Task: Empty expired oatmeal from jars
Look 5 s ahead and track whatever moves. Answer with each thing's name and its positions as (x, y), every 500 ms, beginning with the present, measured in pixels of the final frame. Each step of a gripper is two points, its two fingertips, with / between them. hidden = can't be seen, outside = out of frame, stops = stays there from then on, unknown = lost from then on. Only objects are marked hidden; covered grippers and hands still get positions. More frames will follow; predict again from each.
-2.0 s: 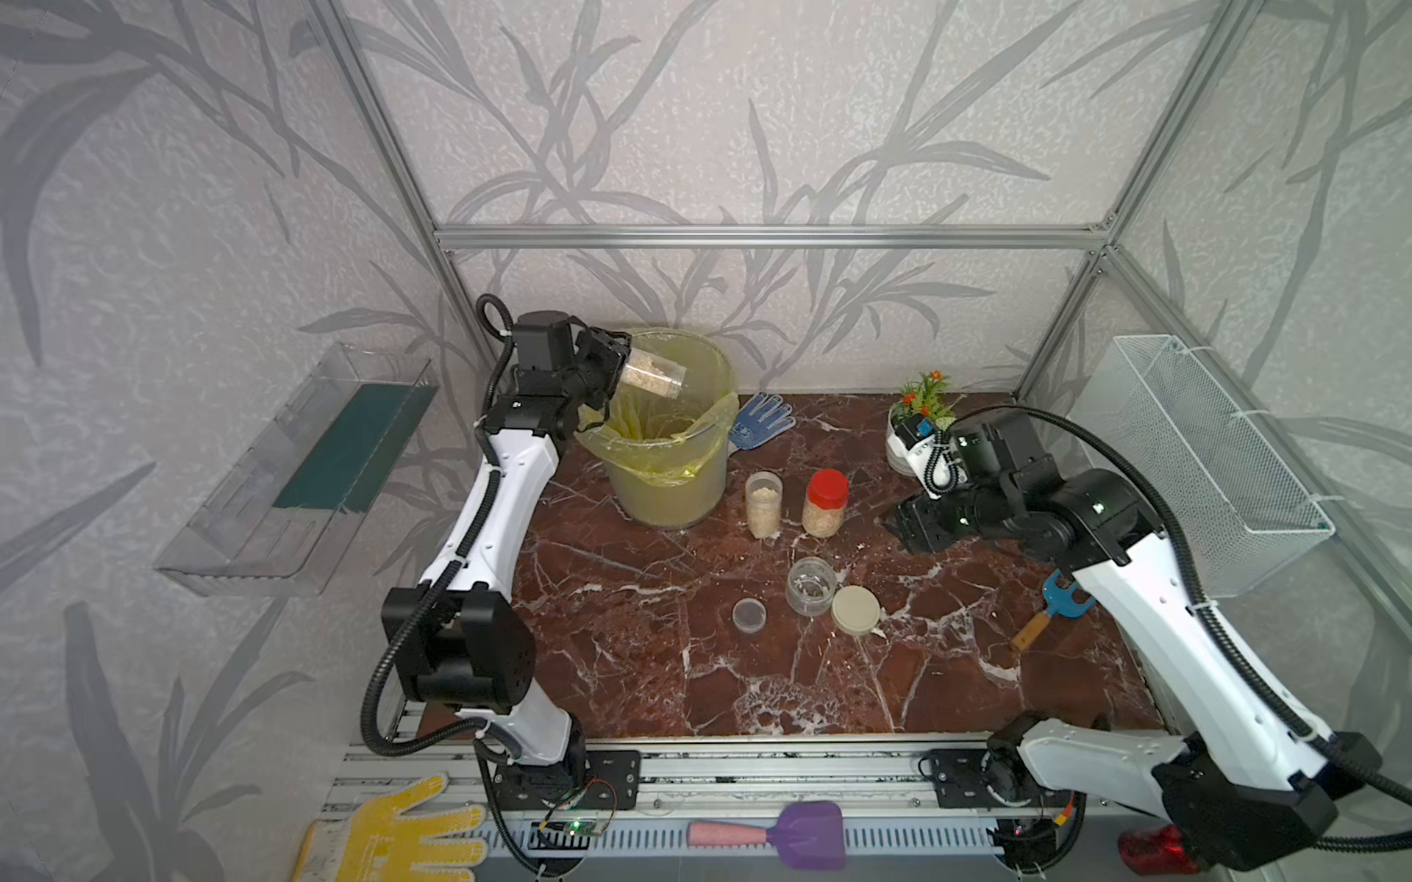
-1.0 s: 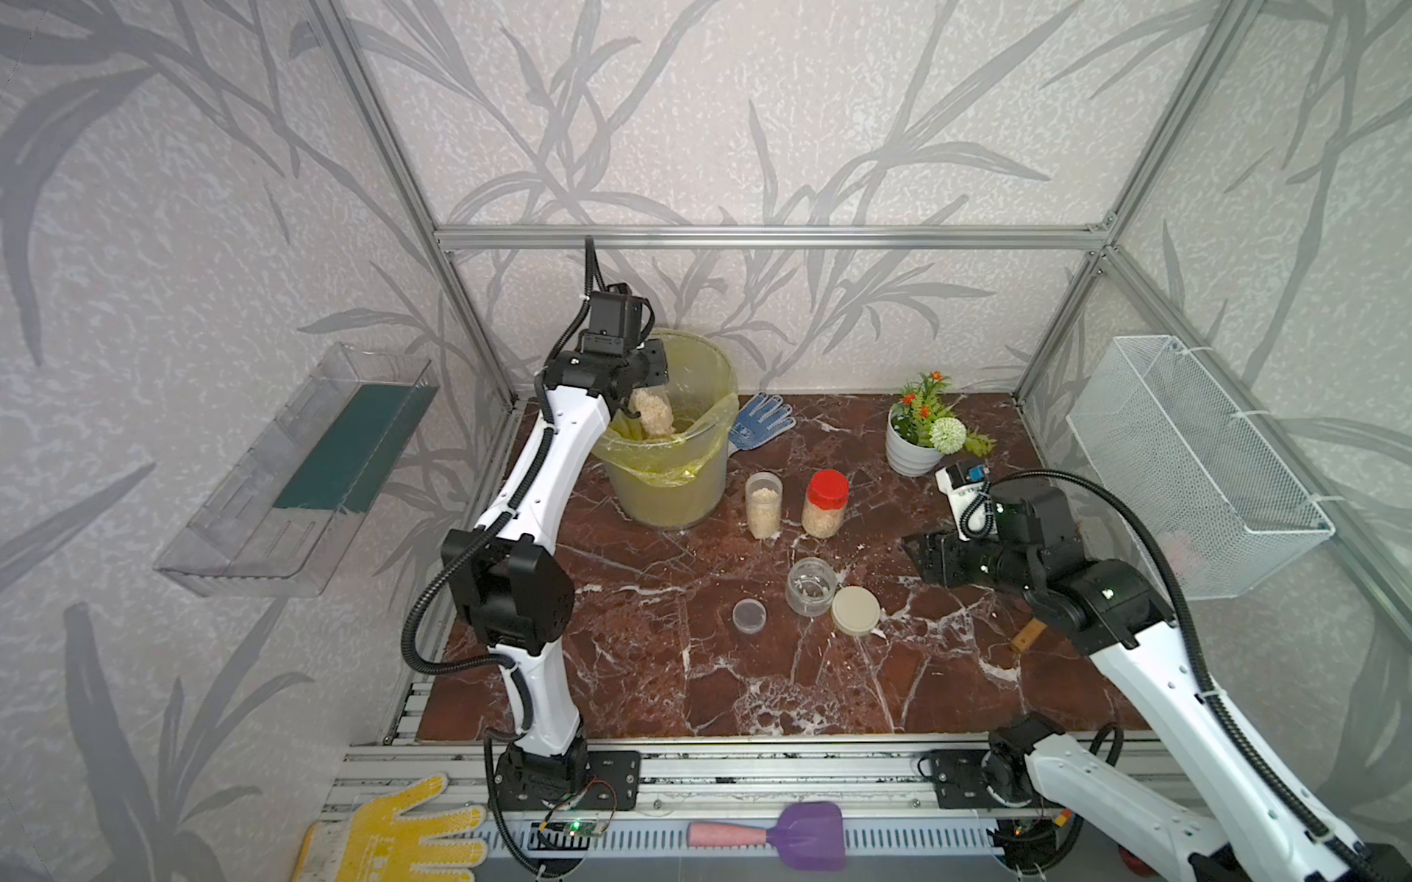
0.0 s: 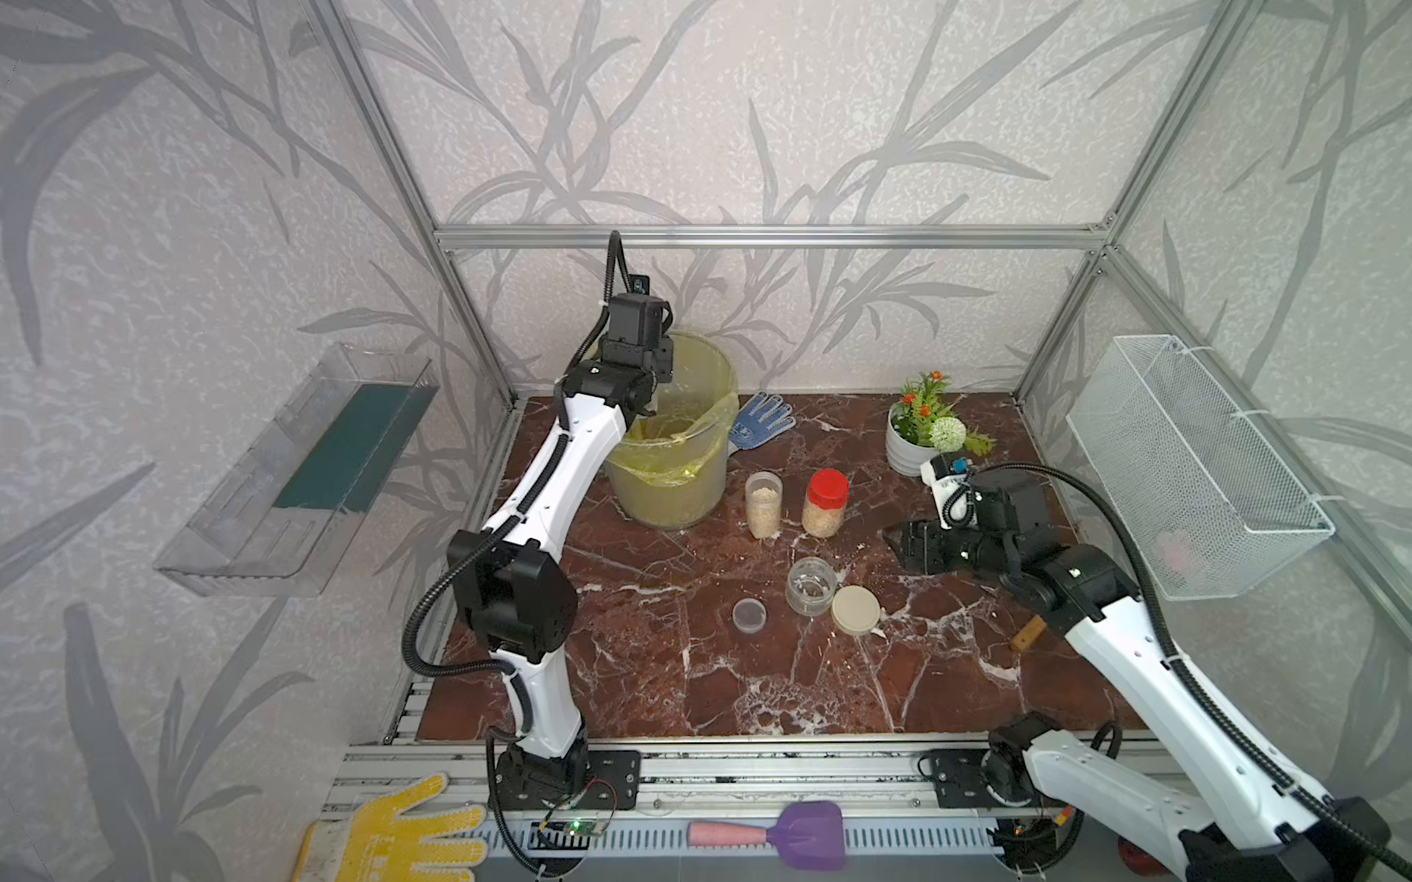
narrow clear oatmeal jar: hidden (657, 357) (757, 403) (825, 410) (840, 417) (843, 428) (841, 432) (818, 460) (785, 502) (749, 541) (727, 561)
robot's left gripper: (626, 344)/(656, 345) (615, 320)/(641, 304) (717, 374)/(736, 353) (773, 394)/(785, 370) (793, 410)/(799, 385) (812, 424)/(817, 398) (816, 425)/(820, 399) (783, 454)/(805, 408) (669, 533)/(711, 495) (610, 581)/(662, 548) (604, 593)/(660, 566)
robot's right gripper: (887, 529)/(921, 523) (873, 505)/(902, 507) (872, 482)/(887, 501) (874, 457)/(879, 478) (867, 439)/(870, 459) (857, 414)/(858, 432) (856, 410)/(855, 424) (848, 414)/(854, 426) (794, 478)/(813, 475) (733, 542)/(754, 521) (707, 561)/(727, 539)

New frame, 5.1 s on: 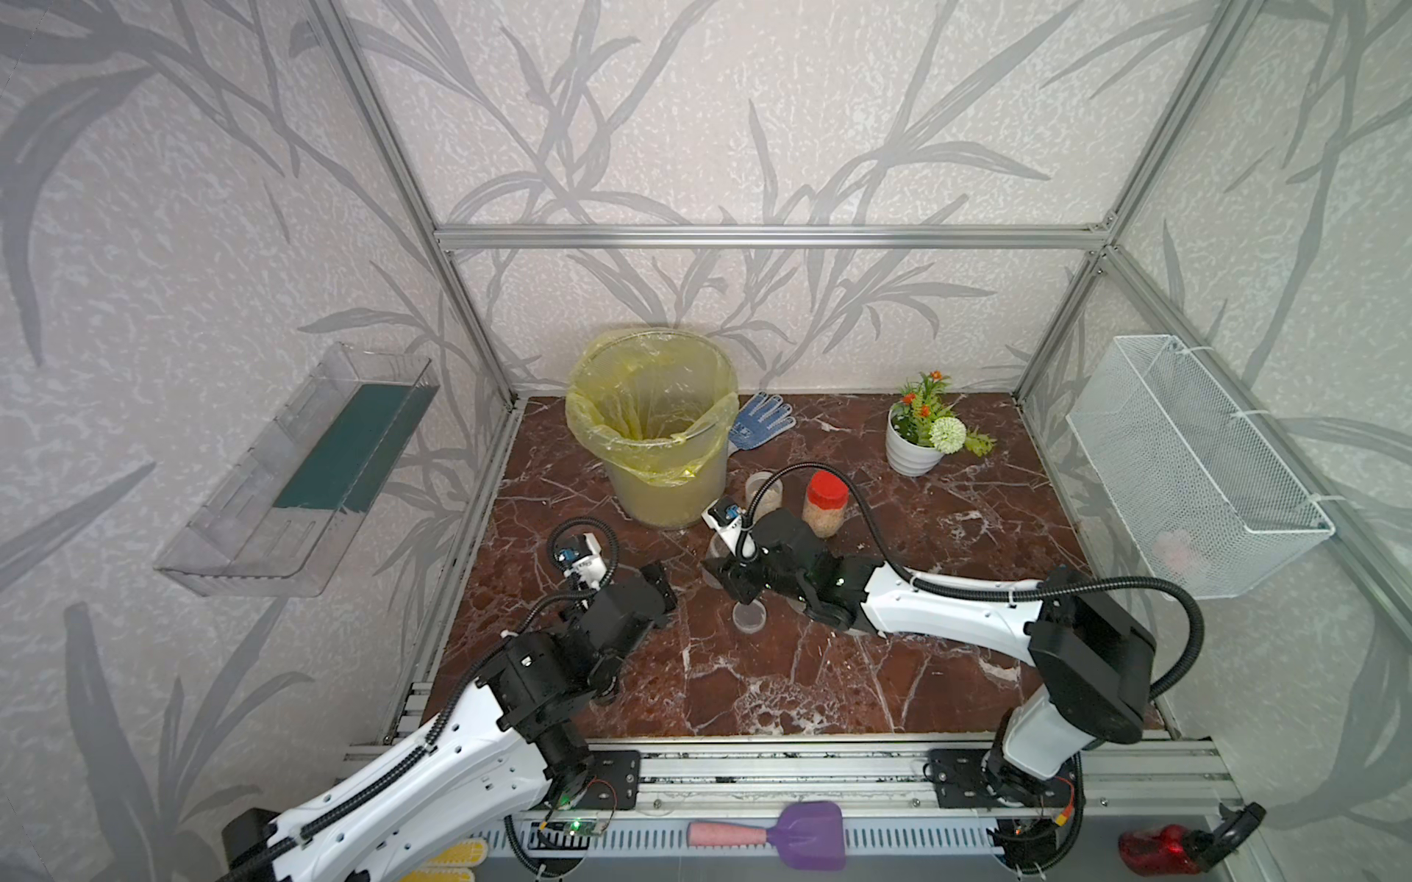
robot's left gripper: (603, 592)/(659, 565) (597, 592)/(656, 570) (594, 585)/(655, 562) (591, 582)/(653, 560) (589, 573)/(654, 558) (592, 558)/(658, 549) (602, 552)/(668, 547) stops
robot's right gripper: (705, 558)/(725, 536) (705, 577)/(725, 555) (703, 580)/(725, 557) (702, 584)/(735, 551) (706, 542)/(743, 510) (736, 493)/(776, 471) (727, 496)/(764, 476) (737, 491)/(774, 471) stops

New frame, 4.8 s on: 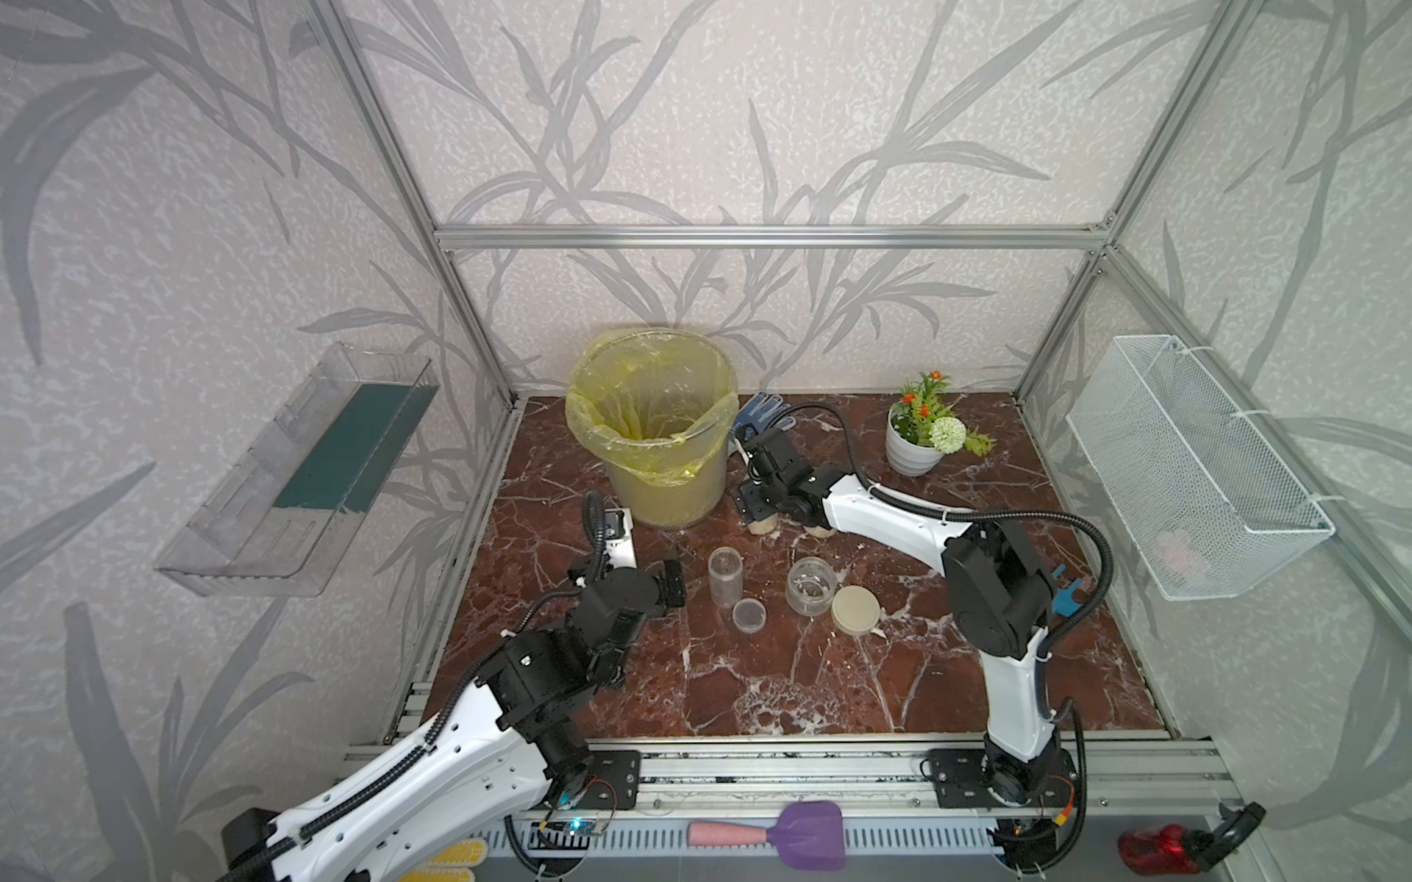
wider clear oatmeal jar: (761, 505) (761, 505) (759, 503) (774, 485) (830, 509) (843, 523) (845, 521) (847, 520) (842, 512) (835, 503) (824, 496)
clear jar lid: hidden hidden hidden hidden hidden (863, 498) (865, 496) (867, 494) (863, 485) (856, 478) (843, 477)
robot's left gripper: (611, 551)/(677, 549) (615, 551)/(680, 551) (625, 549)/(690, 554) (668, 530)/(727, 552) (760, 510)/(803, 546) (817, 516)/(852, 557) (826, 515)/(858, 554) (828, 519)/(854, 552) (824, 513)/(850, 547) (803, 504)/(831, 538) (781, 496)/(807, 531)
robot's right gripper: (738, 491)/(775, 472) (736, 490)/(771, 473) (738, 490)/(764, 478) (760, 466)/(788, 454) (818, 485)/(845, 476) (834, 495)/(857, 491) (835, 496)/(857, 492) (835, 494)/(856, 492) (836, 497)/(860, 497) (876, 497)/(901, 502) (892, 467)/(905, 492)

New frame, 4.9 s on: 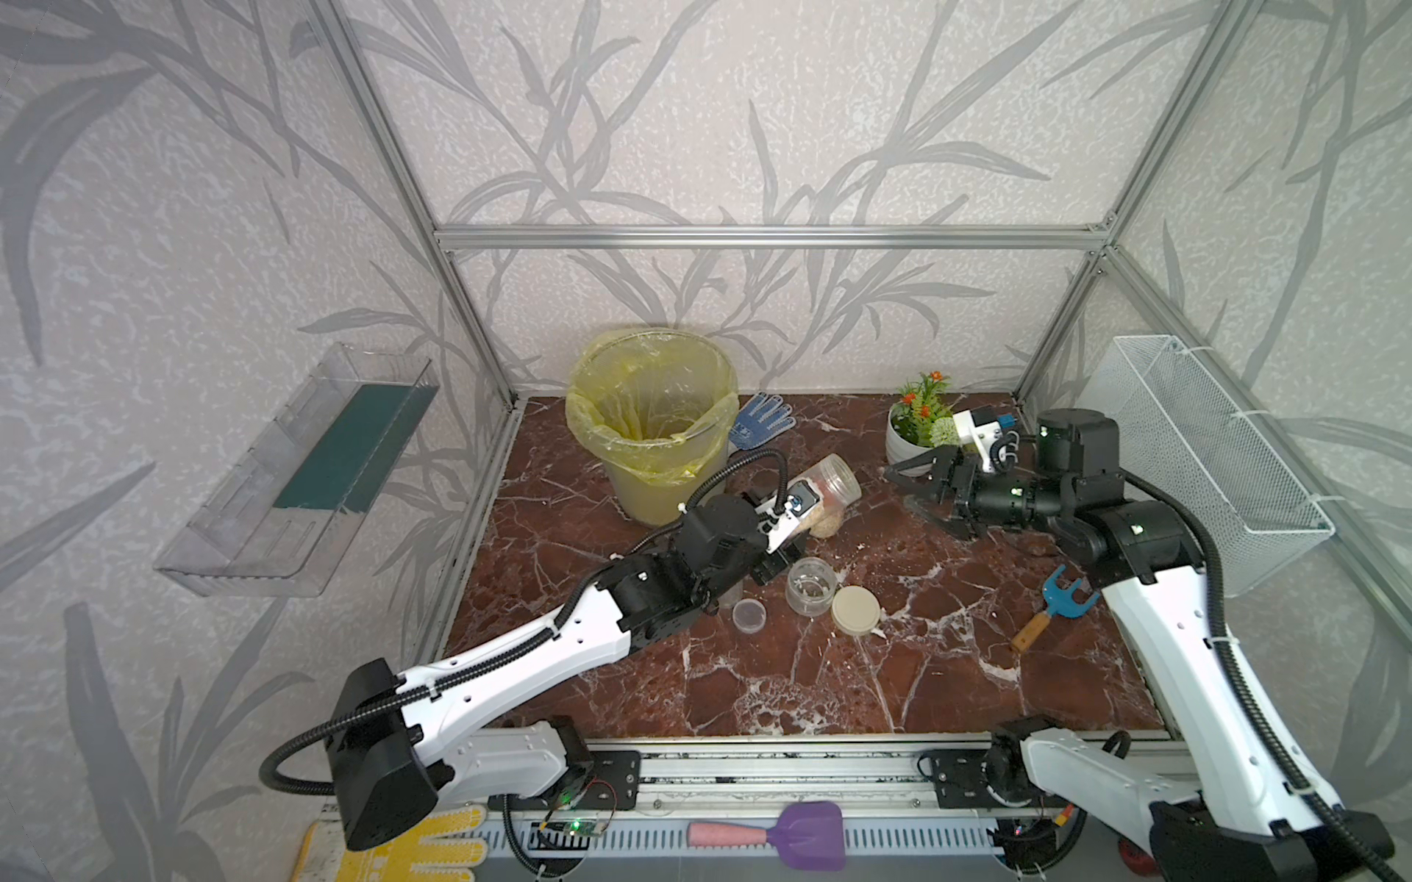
wider clear oatmeal jar: (823, 494) (830, 505) (837, 509) (842, 513) (841, 533) (841, 545) (839, 529) (841, 523) stops
clear jar lid: (841, 474) (852, 487) (861, 493) (866, 497) (863, 511) (864, 523) (861, 509) (864, 504) stops
robot's left gripper: (780, 495)/(807, 530) (789, 501)/(813, 537) (797, 500)/(821, 538) (800, 503)/(823, 541) (814, 527)/(836, 567) (816, 547)/(835, 588) (811, 528)/(832, 569) (812, 516)/(833, 554) stops
robot's right gripper: (895, 472)/(910, 496) (871, 462)/(885, 488) (855, 475)/(871, 497) (855, 484)/(869, 498) (858, 519)/(864, 496) (865, 551)/(858, 513) (884, 550)/(884, 500) (888, 498)/(913, 481) (890, 479)/(915, 498) (860, 481)/(884, 501) (856, 486)/(878, 500)

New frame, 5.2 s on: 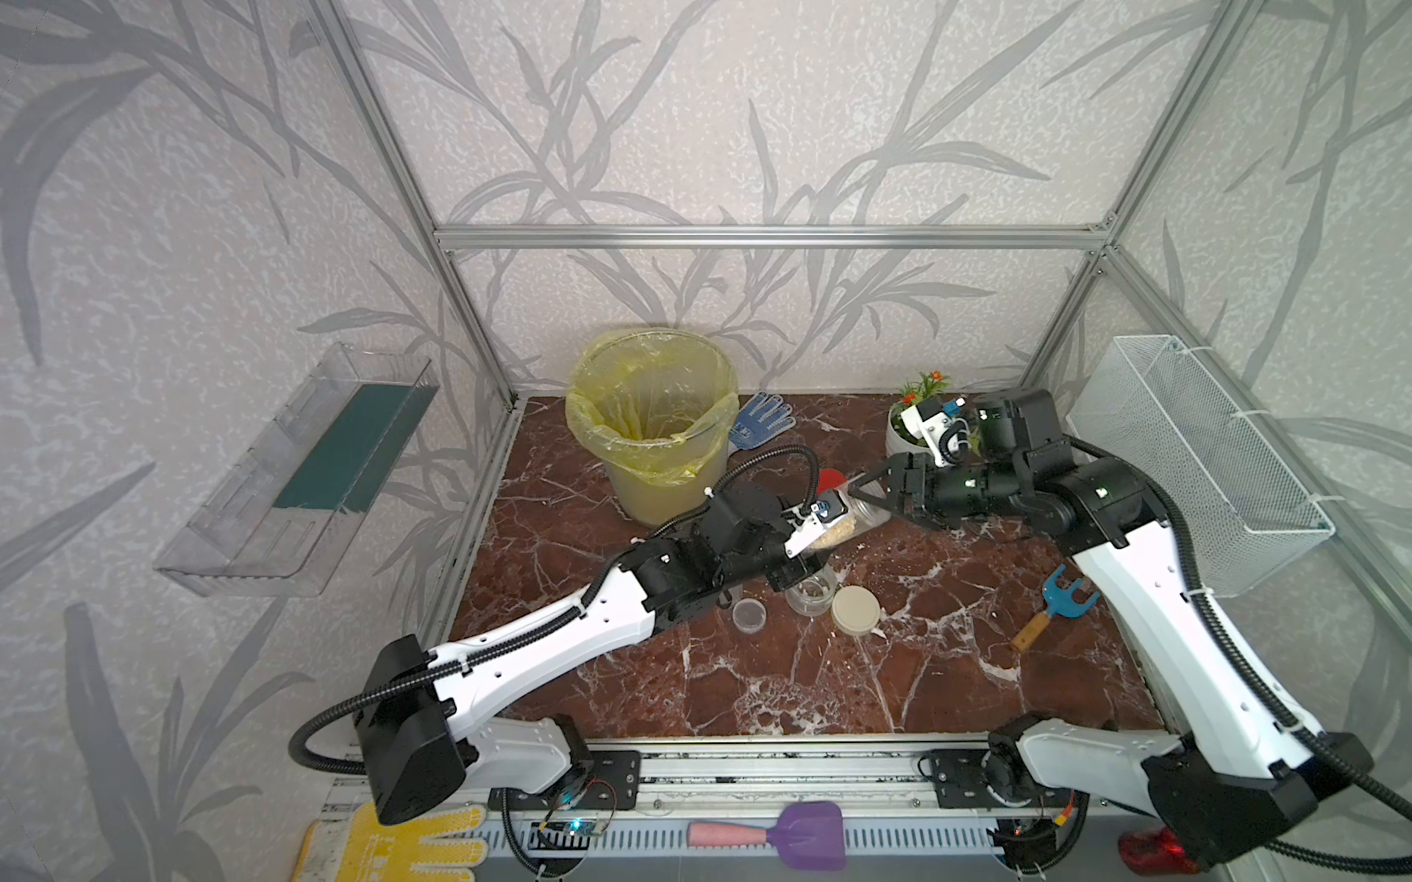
wider clear oatmeal jar: (847, 518) (838, 529) (836, 534) (835, 530) (835, 513) (851, 510) (854, 509) (854, 509) (852, 512) (845, 529) (836, 554)
clear jar lid: (874, 501) (863, 505) (860, 509) (861, 508) (857, 494) (875, 492) (880, 492) (880, 494) (878, 495) (870, 508) (861, 530)
robot's left gripper: (814, 513)/(834, 551) (819, 526)/(839, 567) (815, 533)/(834, 573) (811, 525)/(830, 564) (810, 512)/(831, 550) (819, 507)/(839, 546) (822, 508)/(842, 548) (822, 508)/(843, 548) (822, 510)/(842, 549) (819, 528)/(838, 567) (815, 556)/(830, 597)
robot's right gripper: (856, 489)/(877, 499) (862, 530)/(861, 492) (859, 538)/(854, 498) (868, 540)/(866, 493) (890, 530)/(903, 487) (907, 477)/(931, 485) (882, 478)/(907, 493) (872, 480)/(898, 494) (866, 483)/(888, 494) (855, 507)/(873, 498) (861, 558)/(859, 517)

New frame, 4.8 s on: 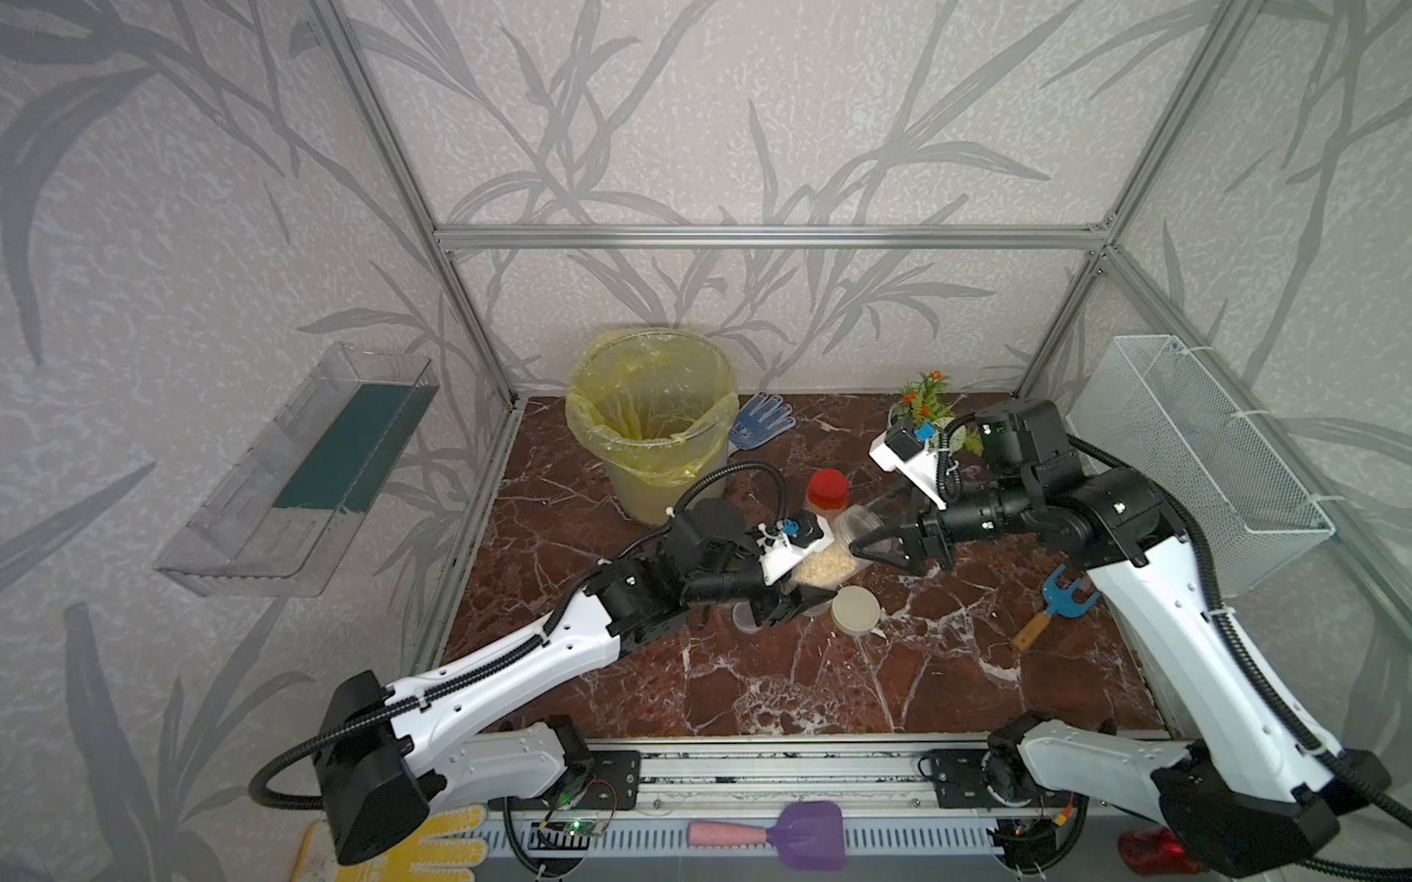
wider clear oatmeal jar: (836, 551) (836, 557) (838, 560) (837, 563) (831, 559) (819, 545) (808, 531) (739, 538) (661, 546) (638, 547) (632, 550)
clear jar lid: (860, 527) (862, 535) (867, 540) (868, 544) (871, 548) (876, 552) (880, 556) (847, 590) (788, 630) (768, 640) (757, 656)
robot's left gripper: (816, 551)/(832, 591) (813, 555)/(828, 596) (815, 558)/(829, 599) (812, 563)/(825, 604) (814, 559)/(827, 601) (811, 552)/(825, 593) (787, 538)/(806, 574) (720, 543)/(749, 570) (642, 564)/(679, 575) (621, 564)/(659, 571) (618, 568)/(656, 573)
robot's right gripper: (859, 548)/(864, 516) (865, 562)/(858, 518) (869, 571)/(859, 523) (870, 578)/(861, 529) (870, 575)/(862, 525) (882, 567)/(872, 519) (889, 584)/(877, 537) (844, 630)/(842, 590) (779, 655)/(786, 616) (754, 652)/(765, 617) (744, 672)/(754, 636)

